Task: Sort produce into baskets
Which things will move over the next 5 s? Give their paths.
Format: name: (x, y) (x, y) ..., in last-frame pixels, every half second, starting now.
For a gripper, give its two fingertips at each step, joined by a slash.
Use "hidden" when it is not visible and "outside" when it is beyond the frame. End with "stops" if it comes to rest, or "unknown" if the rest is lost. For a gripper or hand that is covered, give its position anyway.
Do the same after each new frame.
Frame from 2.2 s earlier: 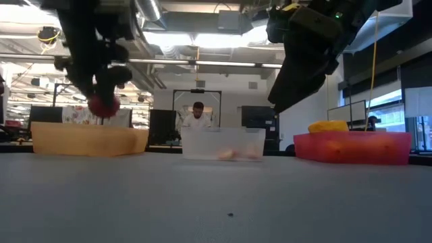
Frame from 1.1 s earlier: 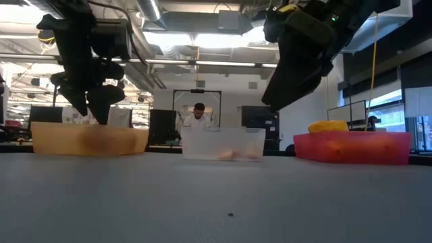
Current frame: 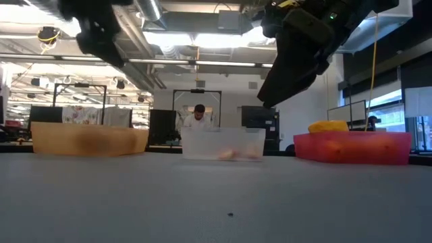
robot's left gripper: (123, 66)/(119, 36) (54, 80)/(15, 32) outside outside outside outside outside outside outside outside (116, 97)/(116, 97)
robot's right gripper: (259, 99)/(266, 107) (258, 98)/(264, 106) (258, 98)/(264, 106) (257, 97)/(264, 106) (254, 94)/(261, 104) (253, 91)/(259, 103) stops

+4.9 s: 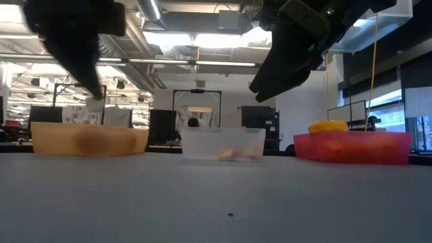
white garlic bulb: (95, 103) (155, 95) hidden hidden hidden hidden hidden hidden hidden hidden hidden
robot's left gripper: (100, 100)/(100, 100) (158, 90)/(158, 90) (186, 97)/(186, 97) (193, 110)/(199, 110) (180, 69)/(188, 61) (170, 39)/outside (84, 61)/outside outside outside stops
robot's right gripper: (251, 91)/(258, 101) (251, 91)/(258, 101) (251, 93)/(258, 102) (252, 96)/(259, 106) (251, 96)/(258, 105) (251, 96)/(258, 105) (251, 96)/(258, 105) (250, 94)/(253, 101) (243, 85)/(244, 91) stops

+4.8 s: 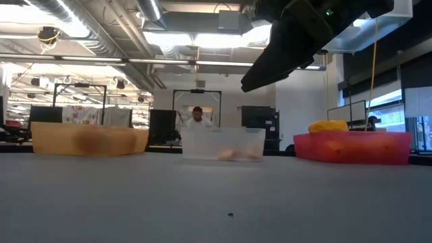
green vegetable: hidden hidden hidden hidden (80, 68) (158, 78) hidden hidden hidden hidden hidden
robot's left gripper: outside outside outside outside (96, 67)/(95, 66) (175, 72)/(175, 71) (209, 80)/(210, 79) (207, 85)/(215, 79) (204, 39)/(207, 16) (122, 73)/(106, 39) (17, 86)/outside
robot's right gripper: (243, 84)/(244, 91) (243, 84)/(244, 91) (243, 85)/(244, 91) (243, 84)/(244, 91) (241, 83)/(244, 91) (240, 83)/(244, 90) (244, 90)/(247, 96) (245, 92)/(249, 99) stops

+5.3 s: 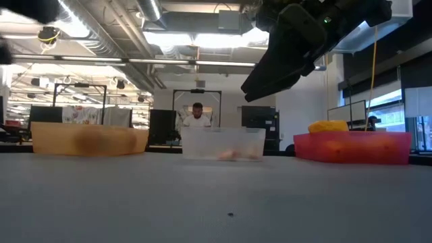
red apple: hidden hidden hidden hidden hidden hidden hidden hidden (3, 94) (66, 90) (99, 92)
robot's left gripper: outside outside outside outside outside outside outside outside outside (76, 84)/(77, 75) (97, 84)/(105, 84)
robot's right gripper: (243, 90)/(247, 100) (241, 88)/(245, 98) (240, 85)/(243, 95) (240, 85)/(242, 95) (240, 85)/(242, 95) (241, 86)/(242, 95) (241, 85)/(242, 95) (241, 86)/(242, 95) (240, 84)/(241, 94) (236, 80)/(239, 91) (237, 81)/(240, 92)

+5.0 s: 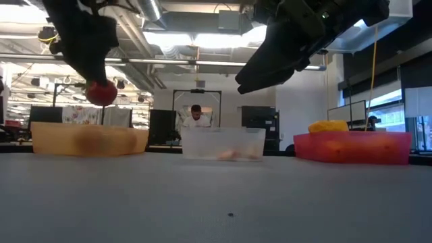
red apple: (101, 92) (80, 108) (62, 138) (71, 139) stops
robot's left gripper: (96, 84)/(105, 85) (77, 98)/(86, 102) (50, 105)/(62, 113) (105, 92)/(113, 87) (119, 69)/(118, 46) (85, 86)/(79, 57) outside outside stops

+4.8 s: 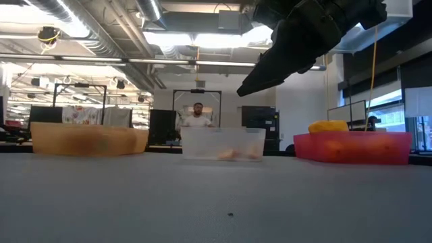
robot's left gripper: outside outside outside (125, 74)/(125, 72) (183, 65)/(184, 63) (205, 82)/(207, 81) (201, 79)/(207, 73) (184, 41)/(184, 40) (161, 44)/(161, 44) (140, 46)/(140, 46) (125, 52)/(125, 52)
robot's right gripper: (244, 86)/(239, 95) (244, 86)/(240, 95) (245, 87)/(243, 99) (243, 86)/(244, 100) (242, 88)/(245, 101) (248, 95)/(250, 106) (249, 96)/(251, 107) (270, 57)/(269, 59) (291, 59)/(290, 61) (314, 59)/(313, 61) (334, 52)/(332, 54)

